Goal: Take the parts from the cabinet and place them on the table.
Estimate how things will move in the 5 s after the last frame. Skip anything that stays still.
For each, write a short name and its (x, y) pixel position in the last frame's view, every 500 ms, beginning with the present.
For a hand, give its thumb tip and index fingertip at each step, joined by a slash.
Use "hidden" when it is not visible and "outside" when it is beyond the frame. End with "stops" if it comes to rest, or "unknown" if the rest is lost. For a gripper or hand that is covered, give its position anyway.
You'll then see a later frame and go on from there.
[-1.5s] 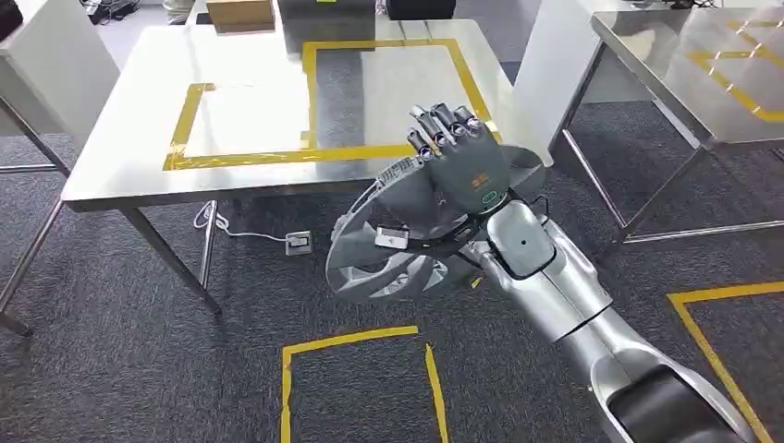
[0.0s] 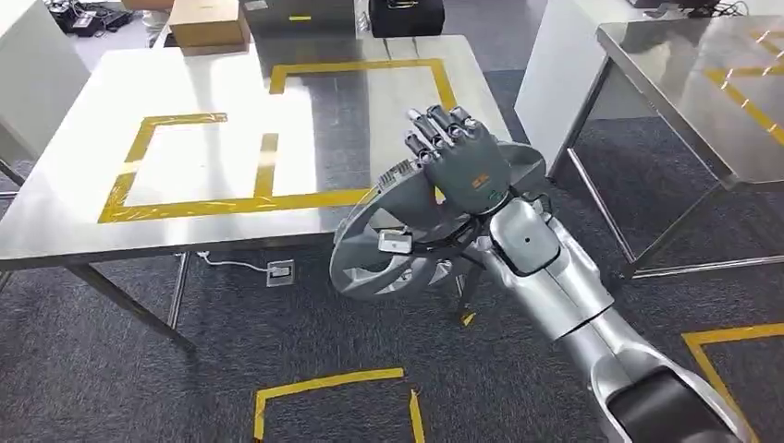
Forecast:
silver wheel cover: (435, 221) (433, 177) (432, 133) (423, 113) (412, 112) (418, 117) (421, 119) (411, 121) (411, 117) (410, 114) (450, 123)
right robot hand: (419, 184)/(424, 163) (409, 130)/(415, 104) (399, 76)/(405, 44) (393, 48)/(400, 15) (391, 41)/(397, 8) (392, 49)/(399, 14) (397, 54)/(404, 19) (403, 54)/(409, 20) (405, 52)/(411, 19) (408, 50)/(414, 17) (418, 62)/(424, 27)

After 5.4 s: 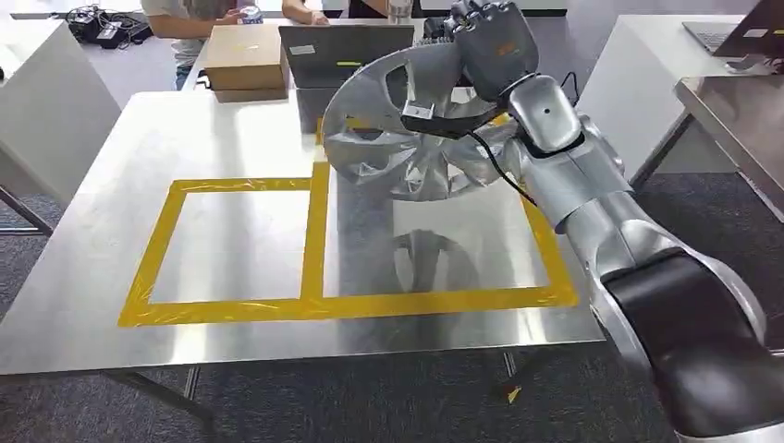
silver wheel cover: (441, 122) (490, 126) (475, 135) (451, 141) (418, 165) (396, 257) (399, 260) (397, 246) (395, 232) (394, 213) (398, 185)
right robot hand: (442, 71)/(448, 34) (456, 82)/(473, 39) (449, 87)/(461, 19) (423, 80)/(437, 11) (377, 61)/(395, 0) (350, 32)/(374, 0) (357, 40)/(380, 0) (369, 48)/(390, 0) (381, 56)/(401, 0) (394, 67)/(411, 1) (409, 80)/(420, 3)

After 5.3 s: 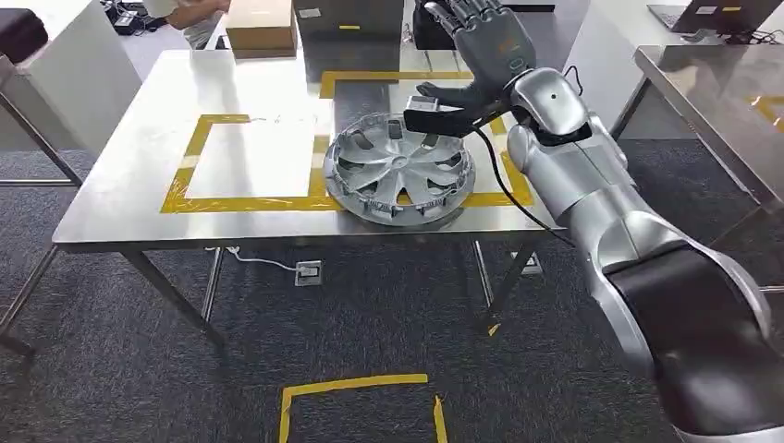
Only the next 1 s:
silver wheel cover: (399, 169) (392, 146) (408, 121)
right robot hand: (418, 88)/(425, 4) (439, 81)/(453, 0) (446, 84)/(459, 0)

